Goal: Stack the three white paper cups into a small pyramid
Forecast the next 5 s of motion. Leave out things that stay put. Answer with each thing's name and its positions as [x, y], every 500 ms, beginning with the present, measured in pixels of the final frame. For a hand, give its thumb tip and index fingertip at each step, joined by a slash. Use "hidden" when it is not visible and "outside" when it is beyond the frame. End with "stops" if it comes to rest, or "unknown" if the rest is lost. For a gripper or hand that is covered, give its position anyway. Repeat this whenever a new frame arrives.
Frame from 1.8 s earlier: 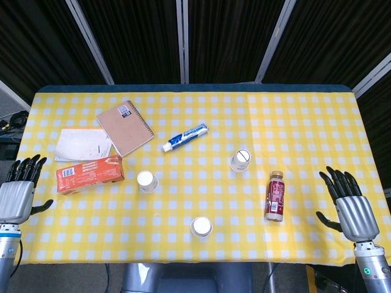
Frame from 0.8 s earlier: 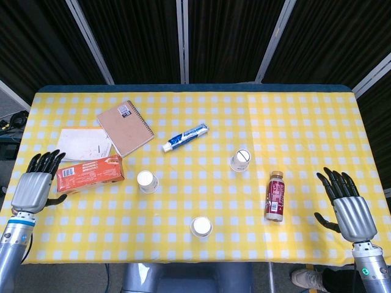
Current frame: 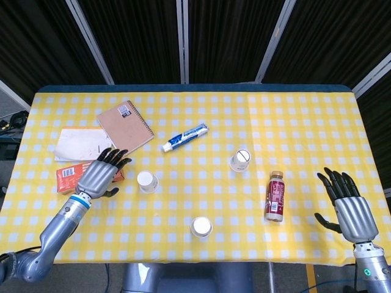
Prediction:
white paper cup: [147, 182] [147, 182] [146, 184] [153, 192] [166, 208] [173, 221] [176, 227] stops
left robot hand: [118, 189]/[131, 159] [135, 190]/[148, 163] [138, 191]/[148, 167] [146, 198]/[157, 178] [157, 213]/[170, 196] [163, 225]/[178, 210] [165, 230]/[184, 211] [157, 227]/[182, 199] [101, 205]/[108, 169] [70, 197]/[69, 158] [61, 196]/[56, 156]
right robot hand: [315, 213]/[317, 173] [315, 214]/[318, 173] [315, 214]/[318, 173] [315, 214]/[318, 173] [315, 214]/[319, 173] [318, 214]/[322, 173] [320, 214]/[324, 173] [319, 214]/[324, 172] [311, 213]/[313, 172] [287, 196]/[284, 158] [260, 181]/[254, 148]

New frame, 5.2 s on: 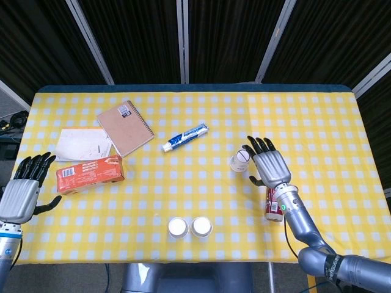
white paper cup with black line: [240, 161] [240, 161] [240, 161] [238, 162] [233, 170] [220, 193] [208, 215] [199, 223] [193, 225] stops
right robot hand: [250, 177]/[243, 146] [246, 173]/[239, 142] [249, 169]/[244, 144] [246, 167]/[244, 148] [243, 175]/[240, 156] [233, 197]/[226, 178] [223, 218]/[213, 199] [214, 225]/[202, 207] [207, 227]/[194, 210] stops

